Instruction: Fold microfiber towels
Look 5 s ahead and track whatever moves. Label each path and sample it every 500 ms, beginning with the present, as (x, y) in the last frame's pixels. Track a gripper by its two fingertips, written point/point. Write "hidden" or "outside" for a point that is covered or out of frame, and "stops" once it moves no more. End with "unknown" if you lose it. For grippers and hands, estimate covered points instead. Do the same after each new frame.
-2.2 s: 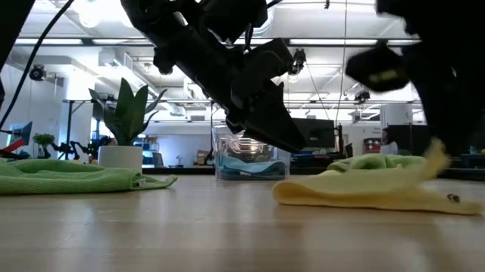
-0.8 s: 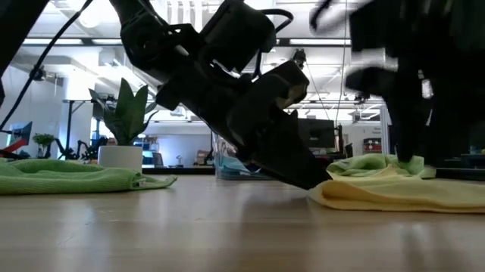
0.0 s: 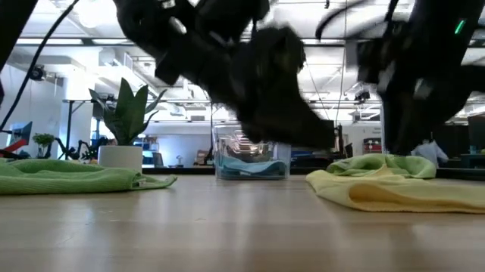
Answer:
yellow microfiber towel: (400, 192) (417, 201) (402, 200) (398, 199) (398, 199) (392, 199) (384, 197) (380, 196) (375, 195) (372, 195) (355, 182)
robot's left gripper: (330, 149)/(336, 141) (351, 156)/(361, 150) (326, 187)/(336, 184) (314, 137)/(325, 133) (313, 176)/(323, 176) (312, 174)/(323, 173) (278, 161)/(288, 162) (268, 181)/(278, 180) (266, 182)/(278, 179) (255, 193)/(261, 194) (272, 147)/(272, 147)
robot's right gripper: (399, 155)/(391, 150) (478, 202)/(453, 197) (438, 142)/(426, 138) (389, 157)/(385, 156) (374, 173)/(371, 174) (358, 169)/(358, 169) (349, 177)/(347, 177) (342, 167)/(333, 167) (343, 192)/(334, 190) (337, 186)/(337, 186) (325, 153)/(325, 153)

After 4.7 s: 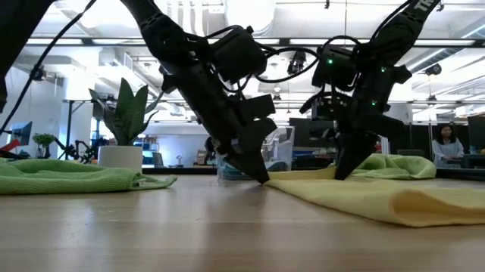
yellow microfiber towel: (371, 195) (345, 174) (345, 172) (353, 166) (364, 170) (369, 177) (371, 180) (375, 192) (388, 189) (391, 189) (331, 183)
robot's left gripper: (263, 189)/(264, 189) (271, 127)/(271, 127) (272, 130)/(272, 130) (293, 119)/(293, 119) (316, 124)/(316, 124) (340, 134)/(340, 134) (354, 116)/(355, 98) (300, 170)/(306, 172) (305, 190)/(312, 194) (231, 79)/(231, 78) (194, 74)/(191, 64)
robot's right gripper: (338, 181)/(338, 181) (329, 139)/(329, 139) (345, 137)/(345, 137) (379, 144)/(378, 144) (412, 144)/(412, 144) (417, 163)/(407, 162) (388, 114)/(366, 114) (415, 194)/(385, 188) (438, 162)/(409, 160) (396, 113)/(383, 123) (311, 189)/(319, 181)

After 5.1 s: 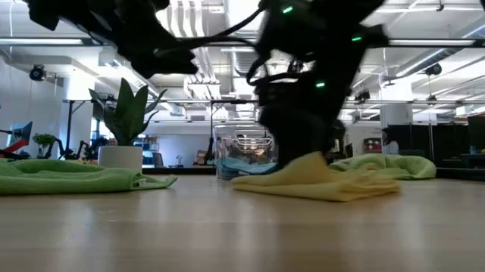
yellow microfiber towel: (316, 182) (299, 181) (301, 181) (306, 182) (310, 180) (307, 178) (299, 172) (281, 153) (250, 111) (224, 101) (226, 124)
robot's left gripper: (198, 71)/(195, 61) (223, 122)/(223, 116) (270, 189)/(273, 195) (281, 192)/(285, 197) (285, 171)/(289, 176) (234, 120)/(234, 120) (194, 116)/(195, 116) (176, 110)/(177, 110) (167, 114)/(168, 114) (164, 118)/(163, 118) (157, 128)/(155, 129)
robot's right gripper: (283, 187)/(297, 180) (308, 121)/(319, 122) (323, 155)/(341, 162) (333, 183)/(347, 187) (326, 179)/(331, 181) (334, 180)/(338, 181) (326, 181)/(329, 182) (287, 118)/(287, 118) (238, 61)/(238, 61) (215, 69)/(215, 69) (238, 110)/(239, 110)

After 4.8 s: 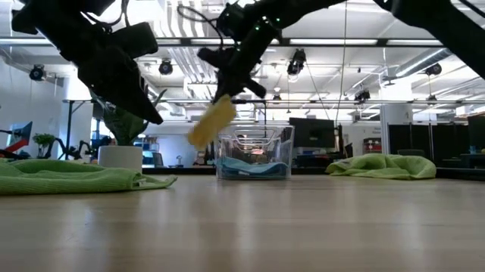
yellow microfiber towel: (212, 122) (242, 131) (251, 156) (259, 157) (259, 158) (262, 160) (266, 162) stops
clear plastic bin: (254, 153) (254, 153) (254, 153) (254, 153) (254, 153) (258, 153) (264, 153) stops
blue microfiber towel: (253, 168) (253, 168) (253, 169) (253, 170) (253, 170) (257, 171) (264, 172) stops
robot's left gripper: (161, 122)/(160, 122) (155, 130)/(154, 132) (158, 129)/(156, 129) (151, 136)/(146, 135) (151, 136)/(146, 134) (152, 135)/(147, 134) (152, 135)/(147, 134) (153, 134)/(149, 134) (155, 133)/(151, 133) (151, 136)/(145, 134) (152, 135)/(147, 134)
robot's right gripper: (215, 102)/(215, 102) (253, 119)/(253, 119) (262, 153)/(262, 153) (269, 143)/(276, 143) (250, 129)/(255, 130) (269, 152)/(269, 152) (270, 146)/(270, 146) (277, 177)/(277, 177) (261, 130)/(261, 130) (266, 169)/(266, 169) (250, 138)/(250, 138)

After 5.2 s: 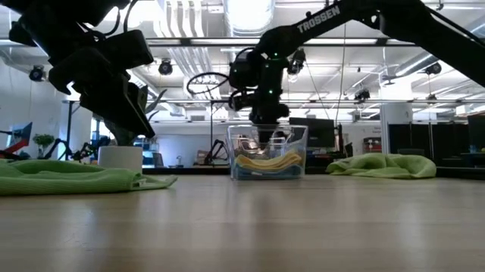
yellow microfiber towel: (269, 162) (264, 162) (261, 162) (253, 162) (238, 162) stops
clear plastic bin: (268, 153) (263, 153) (259, 153) (249, 152) (232, 152) stops
blue microfiber towel: (268, 172) (263, 172) (259, 172) (249, 171) (232, 171) stops
green microfiber towel: (381, 167) (381, 167) (381, 167) (381, 167) (381, 167) (381, 167) (381, 167) (381, 167) (381, 167) (386, 160) (398, 156)
robot's left gripper: (152, 135)/(147, 133) (152, 135)/(147, 133) (152, 135)/(147, 133) (152, 135)/(147, 133) (152, 135)/(147, 133) (152, 135)/(146, 133) (152, 137)/(147, 136) (155, 133)/(151, 131) (155, 133)/(150, 131) (182, 100)/(180, 93) (271, 77)/(269, 63)
robot's right gripper: (261, 148)/(261, 148) (267, 168)/(267, 168) (249, 144)/(249, 144) (240, 172)/(240, 172) (227, 159)/(227, 159) (283, 108)/(283, 108) (382, 126)/(382, 126) (401, 168)/(407, 166) (406, 178)/(409, 176) (397, 156)/(397, 156) outside

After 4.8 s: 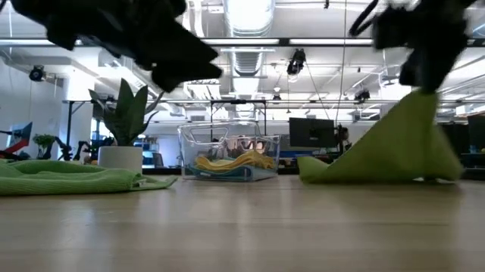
green microfiber towel: (394, 150) (404, 165) (413, 179) (413, 180) (415, 181) (414, 181) (414, 180) (411, 168) (386, 127) (339, 86) (312, 79)
robot's left gripper: (223, 73)/(220, 58) (325, 117)/(324, 125) (315, 127)/(294, 149) (322, 156)/(302, 179) (351, 151)/(333, 179) (328, 167)/(305, 191) (335, 173)/(311, 196) (326, 178)/(325, 179) (295, 39)/(295, 39) outside outside
robot's right gripper: (427, 97)/(427, 97) outside outside outside outside outside outside outside outside outside outside

